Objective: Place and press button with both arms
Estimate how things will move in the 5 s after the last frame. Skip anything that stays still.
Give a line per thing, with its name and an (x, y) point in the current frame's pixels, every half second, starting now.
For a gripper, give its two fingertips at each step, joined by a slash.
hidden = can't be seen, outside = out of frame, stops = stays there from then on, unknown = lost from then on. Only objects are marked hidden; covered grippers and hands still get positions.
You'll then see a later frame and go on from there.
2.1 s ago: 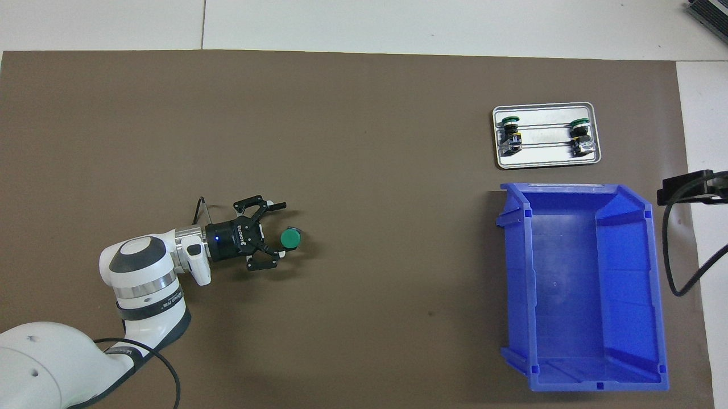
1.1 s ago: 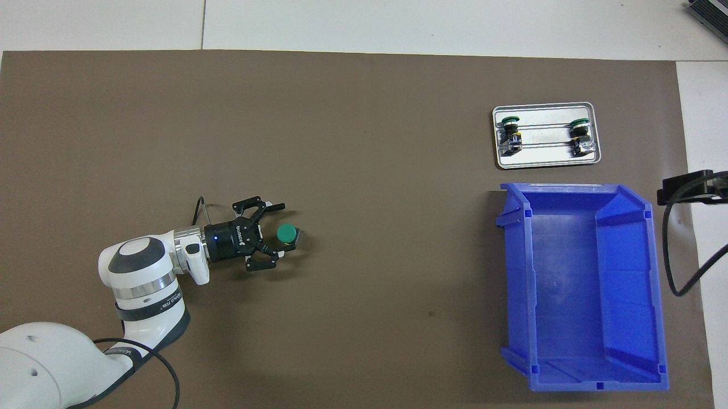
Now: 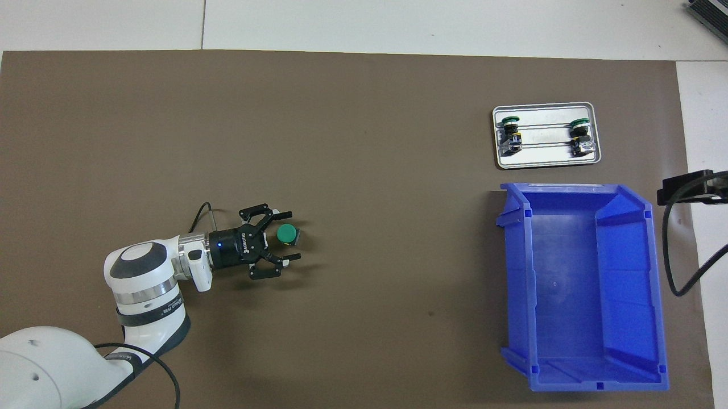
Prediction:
robot's left gripper: (299, 252)/(291, 213) (299, 250)/(291, 211) (299, 234)/(292, 194) (330, 198)/(317, 163) (326, 175)/(306, 144) (228, 171)/(203, 140) (143, 181)/(104, 152) (105, 186)/(45, 176) (96, 194)/(33, 194) (98, 195)/(35, 195) (188, 186)/(133, 189)

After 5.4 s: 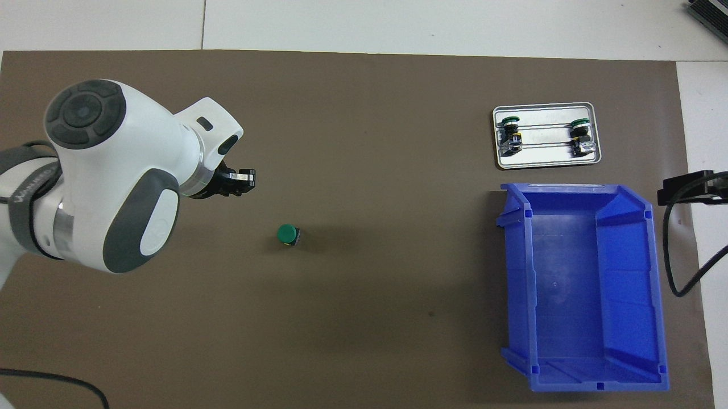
robot's left gripper: (239, 188)/(224, 189) (250, 199)/(249, 199) (270, 219)/(269, 219) (281, 226)/(280, 226) (285, 235)/(285, 235) (287, 238)/(287, 238) (289, 239)/(289, 239) (289, 239)/(289, 239) (277, 222)/(277, 222) (168, 178)/(168, 178) (78, 178)/(76, 178)
robot's right gripper: outside/(664, 198) outside/(664, 198) outside/(664, 198) outside/(664, 198) outside/(664, 198) outside/(664, 198) outside/(664, 198) outside/(664, 198) outside/(664, 198) outside/(666, 198) (711, 199)/(643, 198)

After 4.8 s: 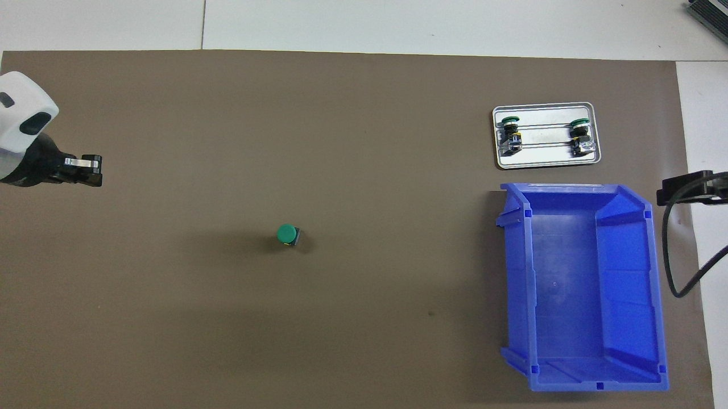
green push button: (288, 235) (288, 235) (288, 235) hidden hidden hidden hidden hidden hidden (468, 175) (537, 184)
robot's left gripper: (95, 179)/(95, 179) (66, 179)/(57, 179) (95, 166)/(37, 166) (89, 154)/(27, 155) (92, 154)/(31, 155) (83, 151)/(19, 152) (80, 161)/(15, 162) (77, 165)/(11, 166) (70, 167)/(4, 169) stops
robot's right gripper: outside/(664, 199) (584, 196)/(524, 190) (423, 217)/(380, 192) (359, 242)/(321, 214) (317, 267)/(282, 242) (313, 245)/(279, 222) (311, 246)/(279, 224) (308, 243)/(283, 226) (313, 227)/(301, 220) (423, 183)/(406, 178) (554, 180)/(535, 178)

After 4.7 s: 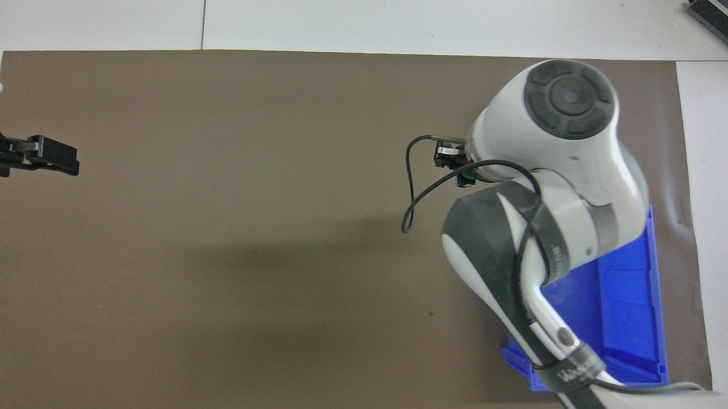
green push button: (468, 175) (570, 192) hidden hidden hidden (571, 242) stops
robot's right gripper: (476, 175)/(458, 171) (579, 190)/(561, 189) (592, 222)/(575, 223) (582, 241)/(567, 242) (578, 243)/(560, 243) (603, 234)/(560, 234) (681, 208)/(624, 206) outside/(680, 197) outside/(666, 202) (727, 208)/(659, 202) (718, 210)/(650, 206)

